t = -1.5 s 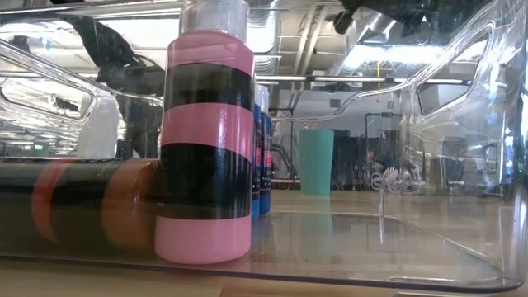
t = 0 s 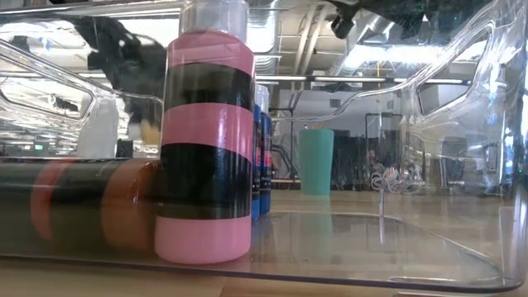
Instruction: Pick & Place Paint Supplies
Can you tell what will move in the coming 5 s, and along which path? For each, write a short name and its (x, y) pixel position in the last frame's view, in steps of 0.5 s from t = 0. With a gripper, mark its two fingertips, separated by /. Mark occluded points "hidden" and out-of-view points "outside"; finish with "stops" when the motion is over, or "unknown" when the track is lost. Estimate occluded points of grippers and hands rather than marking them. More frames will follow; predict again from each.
yellow paint bottle: (167, 135) (189, 94) (212, 52) (219, 43) (223, 42) (227, 39) (230, 36) (232, 34) (229, 23) hidden hidden
robot's left gripper: (166, 145)/(169, 137) (183, 78)/(183, 61) (206, 64)/(205, 45) (209, 60)/(209, 41) (215, 59)/(215, 39) (221, 54)/(221, 35) (225, 52)/(225, 33) (226, 51)/(225, 31) (218, 10)/outside outside outside
robot's right gripper: outside outside/(314, 7) outside/(286, 8) (261, 13)/(258, 41) (255, 31)/(254, 56) (253, 31)/(254, 58) (255, 35)/(256, 63) (256, 38)/(257, 58) (248, 23)/(250, 45) outside outside

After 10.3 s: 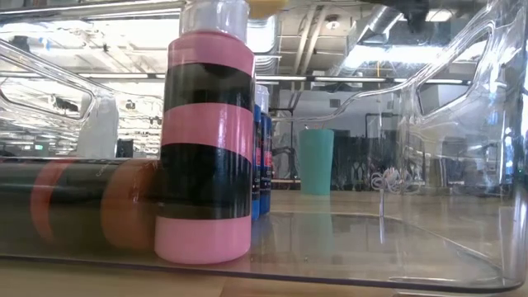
yellow paint bottle: (262, 0) (293, 4) (321, 17) (319, 30) (314, 65) (321, 79) (325, 102) (327, 112) stops
robot's left gripper: outside outside outside outside (325, 37)/(322, 26) (331, 53)/(328, 43) (333, 70)/(331, 61) (337, 80)/(335, 71) (336, 82)/(335, 70) (334, 68)/(331, 47) outside
robot's right gripper: outside outside/(361, 31) (350, 31)/(350, 58) (344, 52)/(347, 77) (341, 60)/(345, 83) (344, 59)/(347, 82) (347, 59)/(350, 82) (347, 61)/(350, 83) (348, 66)/(351, 87) stops

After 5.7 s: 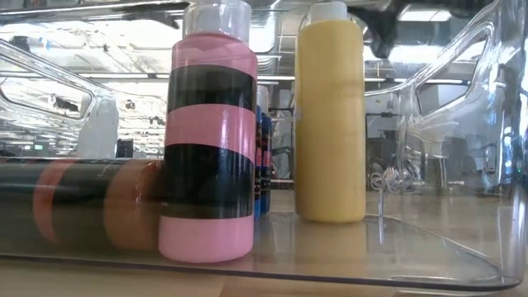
robot's left gripper: (181, 26)/(186, 1) (126, 81)/(131, 70) (112, 126)/(110, 120) (121, 155)/(120, 151) (124, 156)/(125, 152) (97, 169)/(97, 166) (101, 182)/(101, 179) (102, 185)/(102, 184) (114, 175)/(114, 174) (139, 79)/(140, 72) outside
robot's right gripper: outside/(322, 6) outside outside outside outside outside outside outside outside outside outside

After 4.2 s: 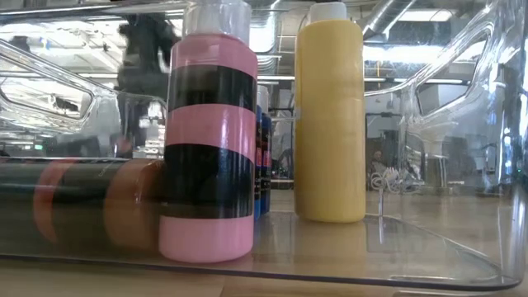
black paint bottle: (116, 147) hidden hidden hidden hidden (333, 2) (342, 11) (352, 14) (358, 17) (354, 21) (354, 33)
robot's left gripper: (128, 144)/(129, 141) (153, 31)/(154, 20) outside outside outside outside outside outside outside outside outside

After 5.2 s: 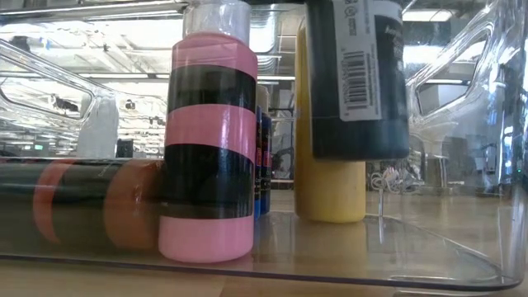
black paint bottle: (356, 41) (354, 51) (349, 70) (332, 101) (334, 104) stops
robot's left gripper: outside outside outside (331, 33)/(352, 15) (329, 35)/(356, 11) (321, 24)/outside outside outside outside (92, 94)/(90, 91) (20, 133)/(17, 125)

